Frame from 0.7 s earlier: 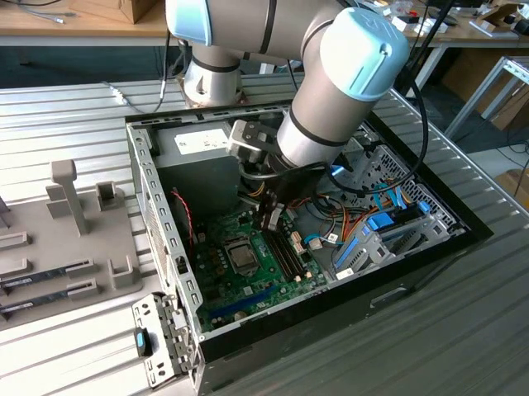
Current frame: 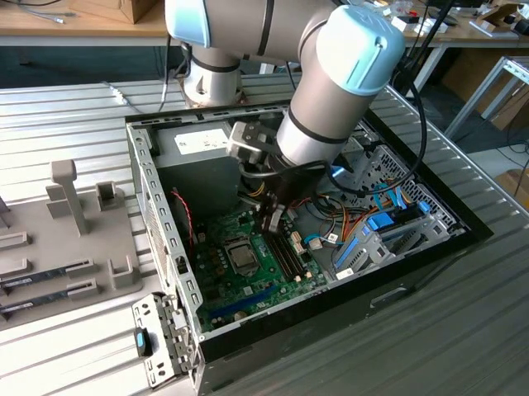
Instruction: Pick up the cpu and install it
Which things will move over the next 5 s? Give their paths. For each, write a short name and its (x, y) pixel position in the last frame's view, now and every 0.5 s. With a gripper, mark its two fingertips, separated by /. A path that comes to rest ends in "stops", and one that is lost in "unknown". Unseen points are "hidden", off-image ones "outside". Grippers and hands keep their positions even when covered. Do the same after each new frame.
gripper: (260, 230)/(260, 231) (262, 234)/(261, 234) (261, 230)/(261, 230) (255, 224)/(255, 224) (257, 232)/(257, 233) (260, 248)/(260, 248) (259, 251)/(259, 251) stops

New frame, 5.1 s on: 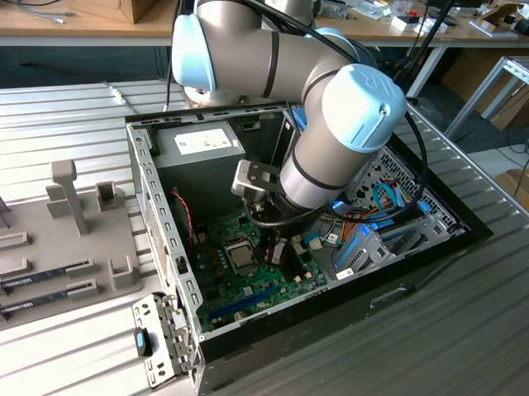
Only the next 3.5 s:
gripper: (261, 254)/(261, 254) (263, 255)/(263, 256) (266, 257)/(266, 257) (267, 259)/(267, 260) (269, 263)/(269, 263) (270, 262)/(270, 262) (273, 257)/(273, 257) (276, 251)/(276, 252)

